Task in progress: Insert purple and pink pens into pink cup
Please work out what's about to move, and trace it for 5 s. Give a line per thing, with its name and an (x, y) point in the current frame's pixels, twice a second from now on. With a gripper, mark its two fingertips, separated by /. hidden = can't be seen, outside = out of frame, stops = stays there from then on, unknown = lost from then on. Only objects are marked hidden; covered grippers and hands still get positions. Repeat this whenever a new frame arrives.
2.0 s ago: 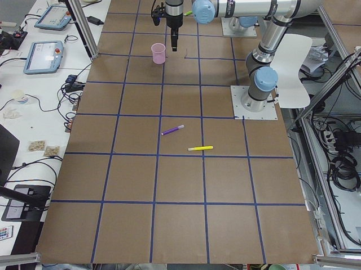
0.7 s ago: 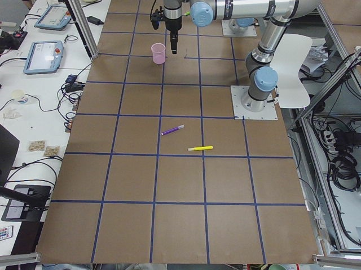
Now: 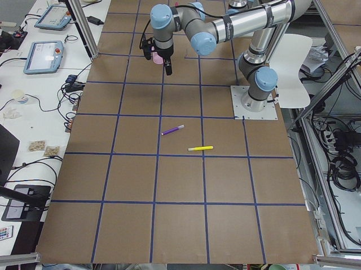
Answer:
purple pen: (173, 130) (173, 130) (173, 130) (173, 130) (173, 130) (173, 130) (173, 130) (172, 130) (168, 122) (163, 107) (159, 87)
robot's left gripper: (169, 76)/(166, 62) (173, 106)/(169, 90) (176, 126)/(170, 112) (175, 134)/(168, 120) (173, 136)/(165, 124) (173, 136)/(166, 127) (173, 136)/(167, 129) (171, 135)/(168, 131) (168, 130)/(166, 128) (158, 107)/(157, 105) (154, 83)/(153, 81)
robot's right gripper: outside outside outside (181, 3)/(171, 3) (181, 5)/(172, 5) (180, 5)/(173, 6) (179, 6)/(173, 6) (176, 5)/(174, 6) outside outside outside

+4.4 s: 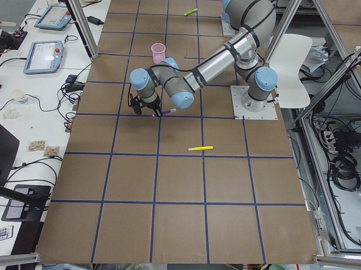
purple pen: (164, 113) (160, 92) (157, 72) (155, 63) (155, 62) (153, 57) (152, 53) (152, 50) (153, 46) stops
robot's left gripper: (161, 114)/(160, 112) (154, 89)/(154, 87) (152, 68)/(151, 66) (152, 64)/(152, 62) (152, 63)/(152, 61) (152, 62)/(151, 60) (150, 55)/(149, 53) (149, 51)/(148, 48) (150, 48)/(149, 46) (151, 44)/(150, 42) (148, 43)/(147, 41)
robot's right gripper: outside outside (166, 1)/(163, 0) (165, 15)/(163, 14) (165, 32)/(163, 31) (165, 38)/(163, 37) (164, 39)/(161, 38) (166, 37)/(155, 33) (163, 25)/(152, 19) (165, 10)/(155, 3) (168, 4)/outside

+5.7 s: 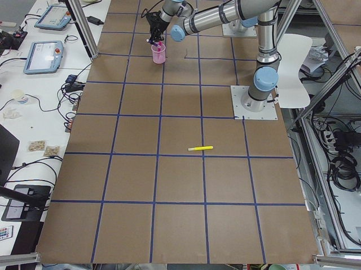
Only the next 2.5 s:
purple pen: (156, 45) (156, 49) (157, 53) stops
robot's left gripper: (152, 45)/(151, 43) (154, 47)/(153, 45) (155, 48)/(151, 40) (155, 48)/(150, 37) (154, 51)/(152, 40) (159, 58)/(158, 46)

